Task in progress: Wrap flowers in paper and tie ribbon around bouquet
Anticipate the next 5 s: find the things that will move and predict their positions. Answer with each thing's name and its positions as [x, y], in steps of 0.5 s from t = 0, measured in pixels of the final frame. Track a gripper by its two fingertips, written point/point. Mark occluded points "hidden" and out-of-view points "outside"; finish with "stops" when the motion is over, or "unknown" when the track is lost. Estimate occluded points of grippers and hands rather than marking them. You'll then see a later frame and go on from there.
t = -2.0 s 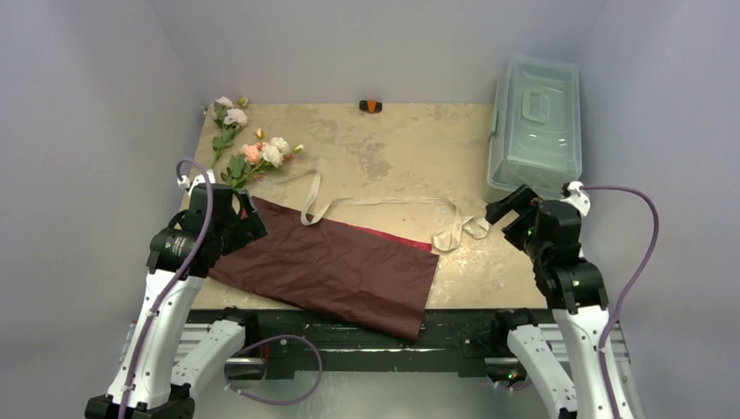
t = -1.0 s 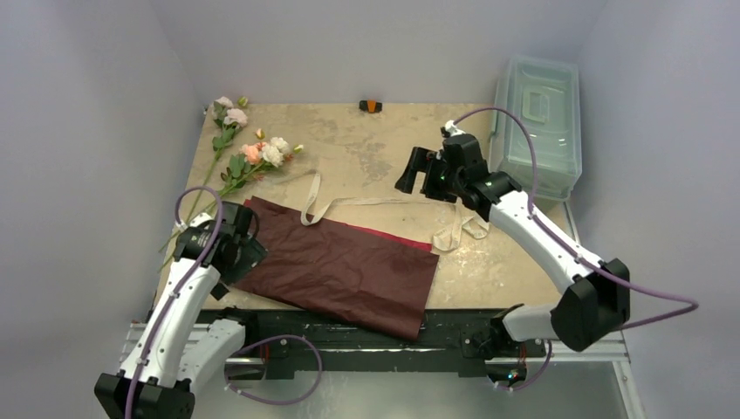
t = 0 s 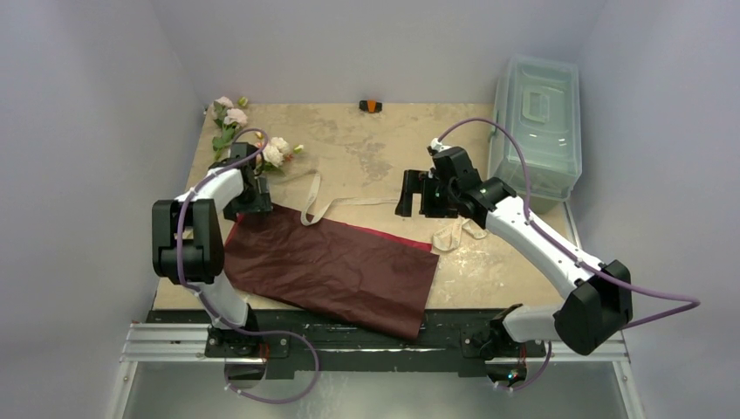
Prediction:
maroon wrapping paper: [331, 266] [331, 266] [331, 266] [330, 262] [305, 241] [291, 200] [291, 162] [298, 158] [328, 162] [388, 155] [434, 140]
robot's left gripper: [238, 221]/[261, 217] [235, 220]/[258, 215] [242, 223]/[257, 219] [249, 224]/[249, 224] [226, 184]/[226, 184] [232, 109]/[232, 109] [253, 38]/[253, 38] [279, 39]/[279, 39] [292, 47]/[292, 47] [290, 44]/[303, 50] [269, 72]/[295, 72]
robot's right gripper: [396, 210]/[426, 212] [396, 214]/[426, 216] [395, 216]/[425, 216] [395, 215]/[425, 216] [394, 206]/[424, 206] [396, 168]/[421, 161] [400, 128]/[425, 109] [385, 111]/[413, 92] [386, 118]/[388, 116] [421, 92]/[421, 92] [494, 58]/[494, 58]

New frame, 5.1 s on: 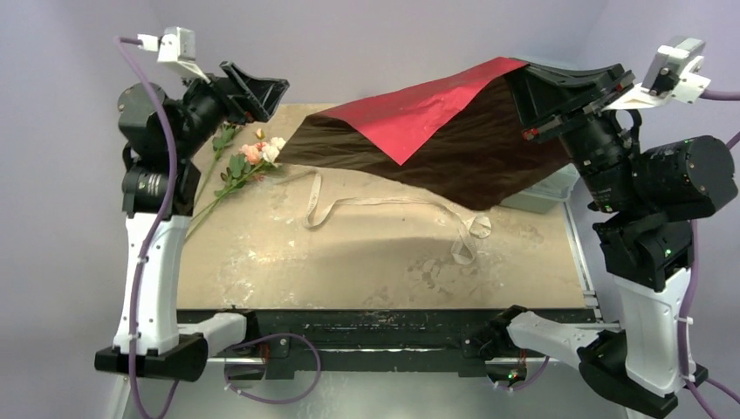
maroon wrapping paper: [445, 134] [394, 141] [390, 139] [421, 205] [412, 225] [410, 229] [410, 233] [405, 236] [369, 234] stops
robot's left gripper: [252, 79]/[282, 78] [200, 92]/[241, 86] [197, 87]/[237, 75] [240, 127]/[272, 115] [283, 219]/[308, 205] [312, 241]/[331, 228] [320, 234]/[334, 225] [326, 227]/[326, 227] [308, 158]/[308, 158] [312, 170]/[312, 170] [313, 169]/[313, 169]
robot's right gripper: [498, 57]/[498, 57] [468, 46]/[468, 46] [425, 9]/[425, 9] [392, 134]/[392, 134] [400, 149]/[400, 149] [404, 146]/[404, 146] [397, 153]/[397, 153] [399, 154]/[399, 154] [405, 158]/[405, 158] [407, 164]/[407, 164] [406, 152]/[408, 153]

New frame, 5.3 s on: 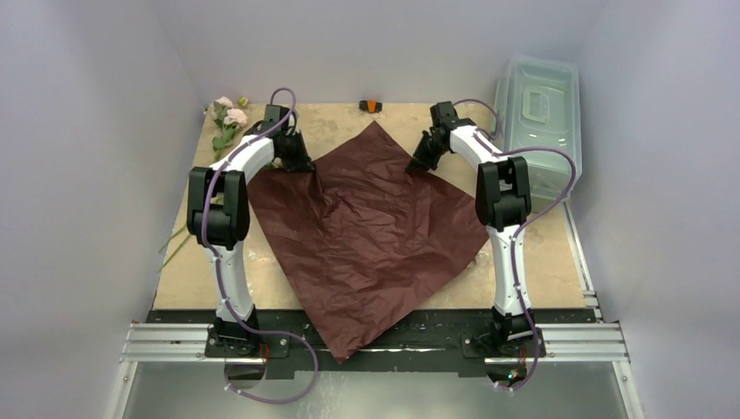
maroon wrapping paper: [365, 234] [368, 242] [370, 252] [372, 259] stops
white flower stem: [244, 183] [244, 183] [244, 183] [244, 183] [245, 181] [251, 166] [254, 147] [261, 118] [290, 127] [311, 131] [323, 129]
peach flower stem: [229, 181] [229, 181] [229, 181] [229, 181] [231, 180] [240, 180] [244, 183] [246, 188] stops
robot's left gripper: [313, 167]/[313, 167] [290, 161]/[317, 151] [233, 160]/[263, 150] [223, 171]/[254, 172] [247, 179]/[261, 182] [256, 171]/[256, 171] [248, 149]/[248, 149] [252, 115]/[252, 115] [280, 125]/[280, 125] [308, 132]/[308, 132] [317, 125]/[317, 125]
robot's right gripper: [407, 168]/[409, 169] [405, 162]/[419, 172] [407, 176]/[427, 189] [424, 152]/[448, 164] [430, 177]/[451, 187] [433, 180]/[450, 188] [421, 162]/[435, 170] [344, 177]/[358, 175] [286, 198]/[303, 192] [298, 196]/[321, 194] [311, 181]/[322, 180]

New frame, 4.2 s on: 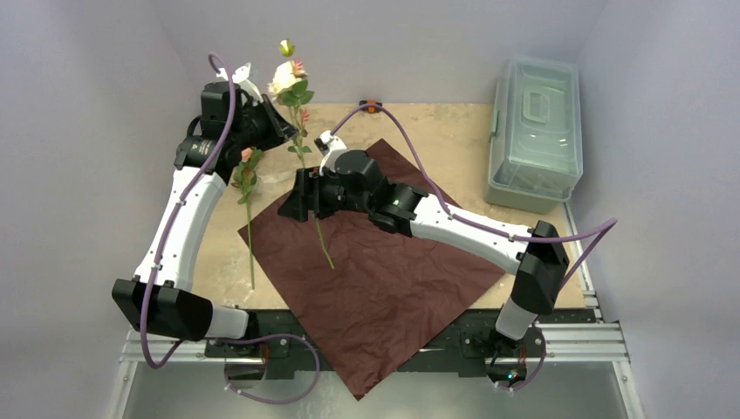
white flower stem: [303, 132] [316, 130] [324, 127] [329, 124] [336, 125] [346, 131] [377, 149] [380, 153] stops
robot's left gripper: [295, 129]/[295, 129] [312, 130]/[312, 130] [319, 125]/[319, 125] [324, 134]/[324, 134] [332, 122]/[332, 122] [320, 133]/[339, 124] [277, 166]/[307, 160] [269, 176]/[299, 172] [263, 181]/[295, 177] [244, 187]/[274, 182] [240, 207]/[261, 203]
robot's right gripper: [280, 210]/[299, 204] [308, 184]/[331, 183] [323, 166]/[332, 165] [323, 145]/[347, 138] [339, 158]/[353, 153] [350, 160]/[350, 160] [375, 169]/[375, 169] [376, 173]/[377, 173] [374, 173]/[383, 176] [374, 159]/[386, 163] [382, 153]/[395, 158]

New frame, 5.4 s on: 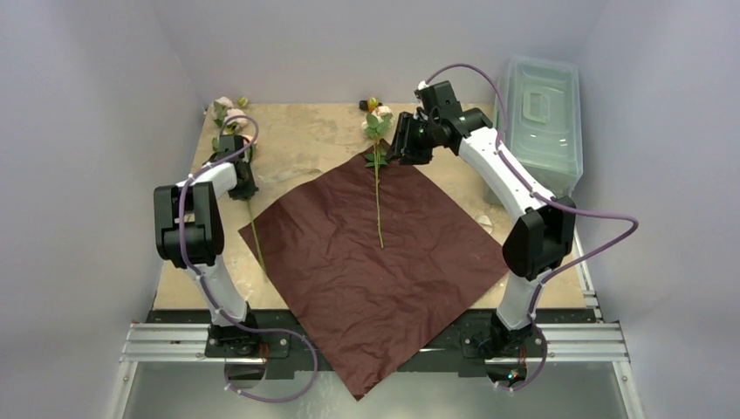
peach flower stem: [243, 188] [238, 169] [293, 135] [358, 167] stops
robot's left gripper: [246, 198]/[247, 198] [224, 171]/[224, 171] [292, 136]/[292, 136] [362, 173]/[362, 173] [364, 171]/[364, 171] [367, 165]/[367, 165] [357, 163]/[375, 161] [277, 119]/[301, 120] [234, 136]/[259, 142] [203, 136]/[230, 138] [203, 138]/[229, 137]
robot's right gripper: [386, 157]/[399, 161] [388, 157]/[401, 160] [400, 154]/[414, 158] [403, 167]/[417, 170] [405, 171]/[419, 174] [404, 173]/[418, 176] [402, 174]/[416, 177] [400, 175]/[414, 178] [394, 186]/[409, 189] [388, 189]/[403, 193] [378, 194]/[392, 198]

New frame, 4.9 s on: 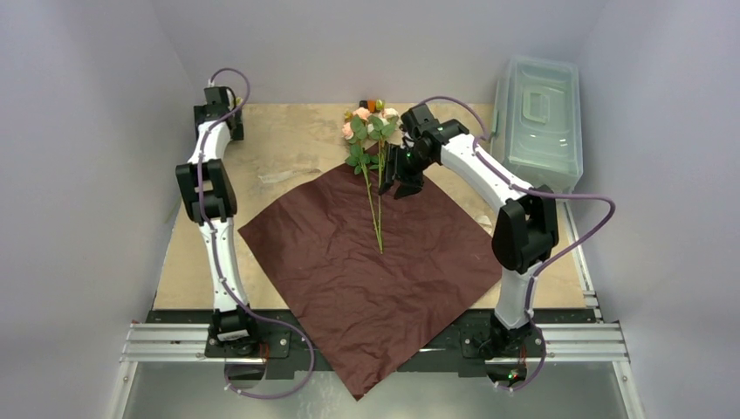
pale pink flower stem: [209, 141] [221, 148] [232, 155] [255, 146] [278, 137] [300, 153] [311, 156] [338, 153] [382, 145] [388, 156] [393, 148]
robot's left gripper: [205, 138]/[230, 137] [215, 141]/[224, 139] [236, 147]/[236, 147] [243, 126]/[243, 125] [275, 119]/[275, 119] [299, 137]/[299, 136] [311, 133]/[312, 133] [304, 149]/[317, 132] [281, 173]/[305, 161] [274, 192]/[304, 190] [275, 193]/[305, 195]
robot's right gripper: [379, 192]/[393, 196] [368, 192]/[383, 196] [367, 191]/[381, 195] [348, 171]/[361, 173] [318, 163]/[329, 158] [313, 175]/[324, 173] [310, 181]/[320, 181] [325, 184]/[325, 184] [384, 164]/[384, 164] [387, 185]/[387, 185] [390, 166]/[390, 166]

